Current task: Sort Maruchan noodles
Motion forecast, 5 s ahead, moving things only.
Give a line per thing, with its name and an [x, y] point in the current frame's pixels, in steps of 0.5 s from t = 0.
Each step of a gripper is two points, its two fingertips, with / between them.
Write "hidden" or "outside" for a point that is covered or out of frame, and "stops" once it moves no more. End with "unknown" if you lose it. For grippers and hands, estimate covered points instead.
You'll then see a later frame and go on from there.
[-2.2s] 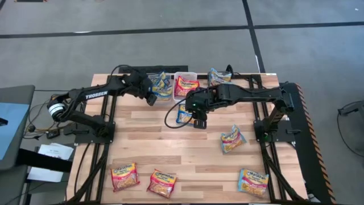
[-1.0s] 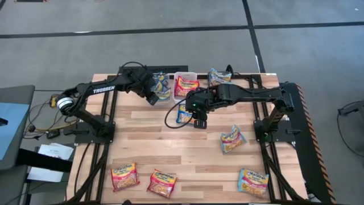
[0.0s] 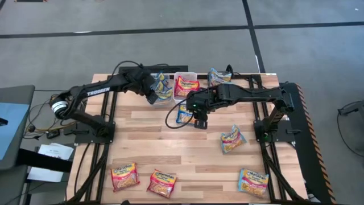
robot's right gripper: [194, 116]/[195, 109] [208, 119]/[209, 112] [213, 125]/[214, 118] [223, 124]/[225, 117] [235, 122]/[238, 115] [239, 127]/[240, 120] [238, 134]/[238, 127] [236, 129]/[235, 122] [235, 134]/[233, 126] [231, 138]/[229, 131] [231, 141]/[228, 134]

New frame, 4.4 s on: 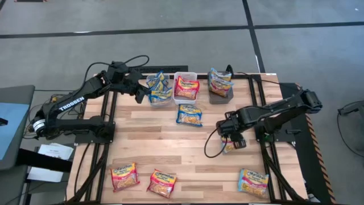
light blue Maruchan noodle packet: [233, 139] [234, 140] [234, 140] [235, 136] [227, 120] [221, 103] [218, 90] [219, 91] stops
robot's right gripper: [232, 138]/[230, 130] [230, 140]/[228, 133] [232, 141]/[230, 134] [233, 137]/[233, 137] [232, 124]/[232, 124] [224, 95]/[224, 95] [222, 83]/[222, 83] [223, 88]/[223, 88] [220, 91]/[220, 91] [220, 91]/[222, 88] [220, 91]/[222, 85]

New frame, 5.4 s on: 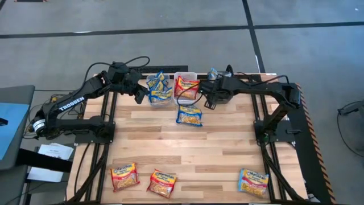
robot's left gripper: [148, 89]/[150, 92] [148, 89]/[150, 92] [147, 88]/[149, 91] [147, 88]/[149, 91] [147, 88]/[149, 91] [147, 88]/[149, 91] [147, 87]/[149, 91] [147, 84]/[151, 88] [156, 105]/[157, 110] [157, 124]/[156, 130] [161, 142]/[159, 148]
robot's right gripper: [212, 94]/[214, 88] [209, 95]/[213, 90] [208, 94]/[212, 89] [210, 95]/[214, 91] [208, 95]/[212, 92] [206, 95]/[209, 92] [204, 93]/[207, 89] [208, 94]/[211, 89] [212, 93]/[216, 88] [214, 100]/[217, 95] [212, 102]/[216, 98]

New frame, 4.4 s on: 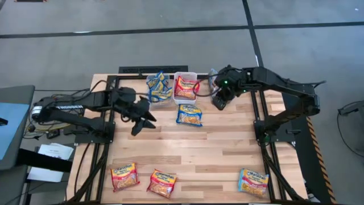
robot's left gripper: [156, 121]/[156, 127] [160, 139]/[158, 145] [165, 149]/[163, 155] [162, 155]/[159, 160] [162, 156]/[159, 162] [164, 162]/[161, 167] [166, 163]/[164, 169] [164, 165]/[162, 172] [162, 169]/[160, 175] [161, 170]/[159, 177] [161, 173]/[159, 179]
robot's right gripper: [214, 98]/[217, 94] [212, 102]/[216, 98] [213, 102]/[216, 98] [213, 107]/[217, 103] [212, 112]/[216, 108] stops

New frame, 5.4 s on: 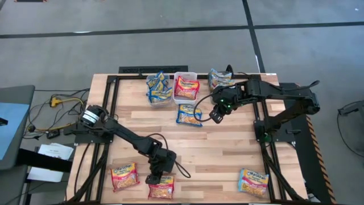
red Maruchan noodle packet: [162, 187] [162, 188] [165, 178] [172, 147] [180, 110] [186, 91] stops
robot's left gripper: [162, 178]/[159, 183] [162, 179]/[162, 180] [166, 169]/[166, 169] [174, 137]/[174, 137] [177, 102]/[177, 102] [182, 83]/[182, 83] [182, 83]/[182, 83] [182, 87]/[182, 87] [181, 89]/[181, 89] [182, 90]/[182, 92] [180, 84]/[181, 89]

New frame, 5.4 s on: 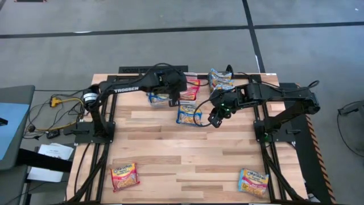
robot's left gripper: [178, 85]/[179, 91] [170, 92]/[171, 98] [155, 99]/[156, 105] [141, 108]/[142, 114] [138, 113]/[139, 119] stops
robot's right gripper: [209, 115]/[212, 111] [215, 118]/[218, 112] [218, 123]/[221, 118] [220, 129]/[223, 124] [232, 148]/[236, 142] [245, 166]/[249, 161] [253, 180]/[258, 173] [252, 181]/[258, 175] [253, 190]/[259, 184] [253, 188]/[256, 185] [252, 184]/[252, 183]

